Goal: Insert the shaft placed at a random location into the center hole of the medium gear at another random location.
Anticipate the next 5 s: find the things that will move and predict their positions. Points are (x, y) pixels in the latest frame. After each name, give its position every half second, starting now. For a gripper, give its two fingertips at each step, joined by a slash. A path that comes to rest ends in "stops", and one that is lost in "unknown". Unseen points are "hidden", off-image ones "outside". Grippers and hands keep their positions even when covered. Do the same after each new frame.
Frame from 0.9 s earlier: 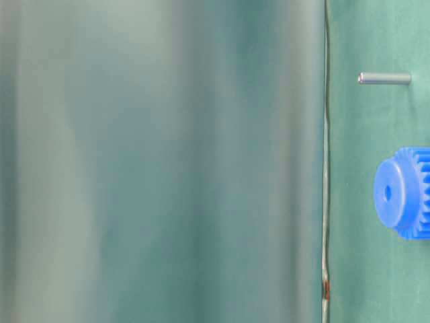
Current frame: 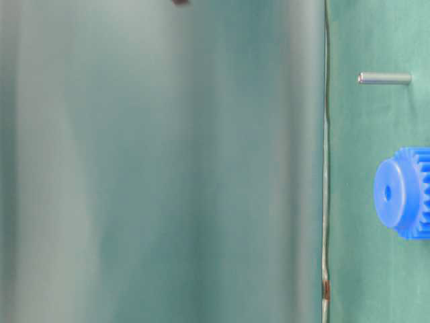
silver metal shaft: (384, 78) (384, 78) (384, 78) (384, 78) (384, 78) (378, 80) (334, 78) (323, 80) (328, 118) (335, 158) (342, 192)
black robot gripper: (184, 3)/(177, 3) (286, 57)/(274, 58) (340, 78)/(322, 74) (371, 89)/(353, 83) (366, 89)/(359, 85) (357, 90)/(351, 87) (312, 89)/(309, 86) (301, 90)/(298, 87) (304, 129)/(301, 125) (308, 170)/(305, 166) (314, 205)/(311, 201)

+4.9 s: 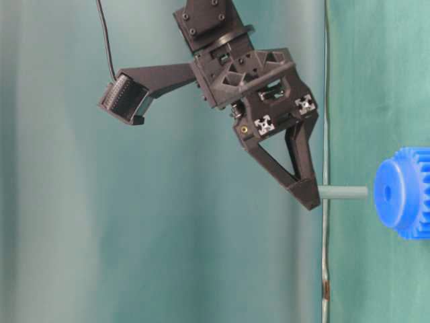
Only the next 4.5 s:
silver metal shaft: (341, 192) (356, 192) (364, 193) (333, 196) (361, 195) (388, 194) (400, 193) (404, 192) stops
black robot gripper: (312, 205)/(309, 201) (328, 206)/(323, 201) (336, 209)/(332, 203) (305, 209)/(301, 204) (334, 210)/(330, 204) (364, 209)/(360, 203) (377, 208)/(372, 202) (382, 207)/(377, 201) (347, 209)/(340, 201) (327, 210)/(318, 201)

